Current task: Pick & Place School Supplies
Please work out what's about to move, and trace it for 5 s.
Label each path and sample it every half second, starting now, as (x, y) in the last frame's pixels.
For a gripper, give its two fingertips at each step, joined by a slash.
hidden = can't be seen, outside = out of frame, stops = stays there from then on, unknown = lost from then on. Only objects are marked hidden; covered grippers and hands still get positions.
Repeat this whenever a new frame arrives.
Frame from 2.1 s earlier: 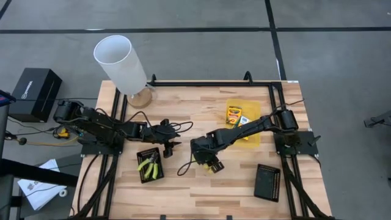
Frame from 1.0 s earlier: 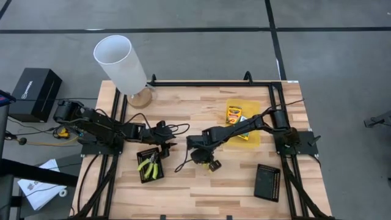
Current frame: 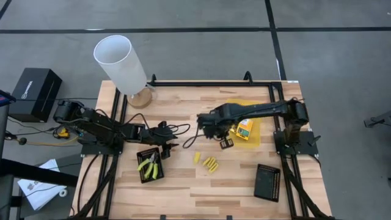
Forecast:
robot's right gripper: (218, 133)/(218, 133) (240, 133)/(240, 132) (257, 154)/(257, 154) (260, 170)/(261, 169) (262, 176)/(262, 176) (259, 181)/(261, 175) (241, 176)/(241, 170) (220, 157)/(220, 150) (208, 161)/(206, 155) (205, 165)/(203, 161) (206, 166)/(204, 161)

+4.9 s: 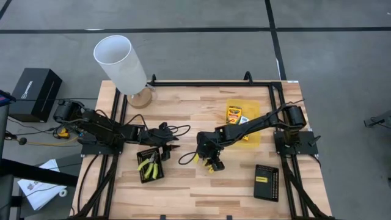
yellow battery: (206, 161) (206, 161) hidden hidden hidden hidden hidden hidden hidden hidden (261, 172)
robot's right gripper: (206, 166)/(204, 161) (205, 167)/(203, 163) (204, 166)/(203, 165) (204, 165)/(204, 164) (214, 160)/(214, 159) (233, 164)/(233, 163) (253, 175)/(253, 174) (260, 180)/(261, 179) (260, 179)/(261, 175) (246, 181)/(247, 175) (222, 162)/(222, 162)

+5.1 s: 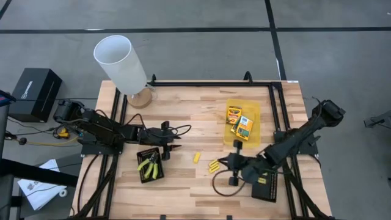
robot's left gripper: (181, 139)/(182, 145) (182, 137)/(183, 143) (183, 141)/(183, 142) (187, 145)/(186, 146) (185, 147)/(185, 148) (185, 150)/(184, 151) stops
robot's right gripper: (218, 161)/(218, 160) (208, 157)/(208, 157) (198, 156)/(198, 156) (193, 160)/(193, 160) (198, 156)/(198, 156) (202, 156)/(202, 156) (199, 159)/(199, 159) (196, 159)/(196, 159) (197, 160)/(197, 160) (199, 161)/(199, 161) (200, 163)/(200, 163)

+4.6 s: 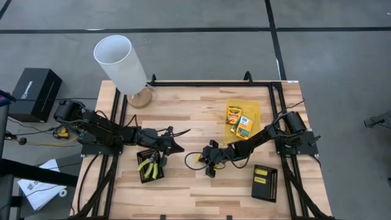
robot's left gripper: (185, 150)/(185, 151) (185, 151)/(184, 151) (185, 151)/(184, 151) (185, 151)/(184, 151) (183, 141)/(183, 145) (177, 132)/(177, 139) stops
robot's right gripper: (200, 161)/(200, 161) (200, 163)/(200, 163) (201, 172)/(201, 172) (200, 169)/(200, 169) (204, 159)/(203, 155) (204, 155)/(202, 150) (204, 155)/(201, 150) (198, 158)/(195, 153) (200, 160)/(197, 156) stops

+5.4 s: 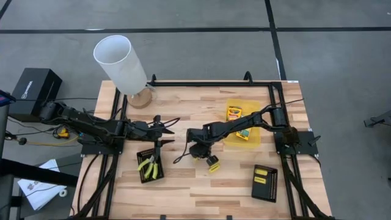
yellow battery: (260, 180) (260, 180) (260, 180) (260, 180) (260, 180) (260, 180) hidden (242, 178) stops
yellow battery: (261, 172) (261, 172) hidden hidden hidden hidden hidden hidden (243, 170) hidden (243, 170)
yellow battery: (200, 156) hidden hidden hidden hidden hidden hidden (242, 184) stops
black mesh basket: (265, 183) (265, 183) (265, 183) (265, 183) (265, 183) (265, 183) (265, 183) (251, 182) (246, 182) stops
robot's right gripper: (200, 159)/(199, 159) (211, 154)/(211, 153) (243, 161)/(243, 159) (262, 174)/(262, 173) (262, 183)/(262, 181) (262, 189)/(264, 182) (256, 187)/(258, 181) (236, 186)/(236, 179) (246, 212)/(246, 207) (213, 182)/(213, 180) (212, 173)/(212, 173)

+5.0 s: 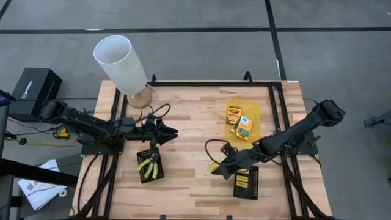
yellow battery: (242, 178) hidden hidden hidden (247, 173) stops
yellow battery: (242, 184) (241, 185) (240, 185) hidden (252, 175) hidden (252, 174) stops
black mesh basket: (246, 182) (244, 181) (242, 181) (247, 177) (252, 170) stops
robot's left gripper: (178, 131)/(178, 135) (178, 131)/(178, 135) (179, 133)/(178, 137) (179, 133)/(178, 136) (179, 133)/(178, 137) (179, 134)/(178, 138) (187, 156)/(187, 156) (205, 167)/(205, 167) (212, 161)/(212, 161) (210, 161)/(210, 161) (216, 165)/(216, 165)
robot's right gripper: (212, 173)/(212, 173) (221, 178)/(221, 178) (222, 200)/(222, 200) (238, 192)/(238, 192) (255, 192)/(255, 192) (233, 180)/(233, 180) (203, 140)/(203, 140) (206, 134)/(206, 134) (210, 138)/(210, 138) stops

